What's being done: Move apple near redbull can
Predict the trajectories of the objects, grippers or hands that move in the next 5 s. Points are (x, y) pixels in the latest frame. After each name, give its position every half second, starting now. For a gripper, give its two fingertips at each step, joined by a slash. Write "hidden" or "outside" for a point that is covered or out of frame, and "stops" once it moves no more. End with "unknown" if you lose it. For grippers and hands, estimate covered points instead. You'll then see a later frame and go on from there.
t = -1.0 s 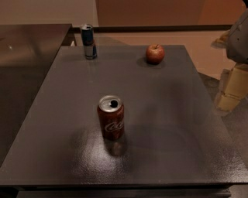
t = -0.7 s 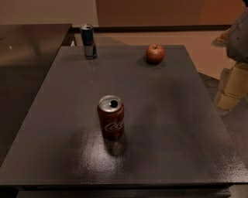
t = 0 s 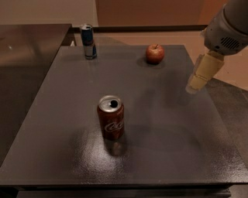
red apple: (155, 55) (155, 55) (155, 55) (155, 55) (155, 55) (155, 55) (155, 55) (152, 53) (145, 49) (130, 48) (117, 48)
robot gripper: (191, 90)/(202, 35) (176, 79)/(189, 39) (162, 68)/(176, 43) (153, 65)/(164, 46) (150, 63)/(158, 47) (144, 62)/(151, 48) (145, 61)/(150, 50) (145, 59)/(149, 50) (139, 55)/(142, 45) (124, 54)/(128, 44) (112, 55)/(116, 45)

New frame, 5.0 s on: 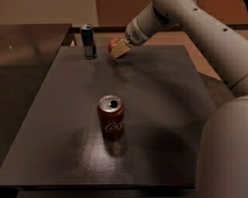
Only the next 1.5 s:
red apple: (117, 48) (108, 51) (103, 53) (103, 55)
robot gripper: (112, 55)/(116, 45) (104, 58)/(107, 47) (99, 61)/(102, 50) (99, 62)/(102, 52)

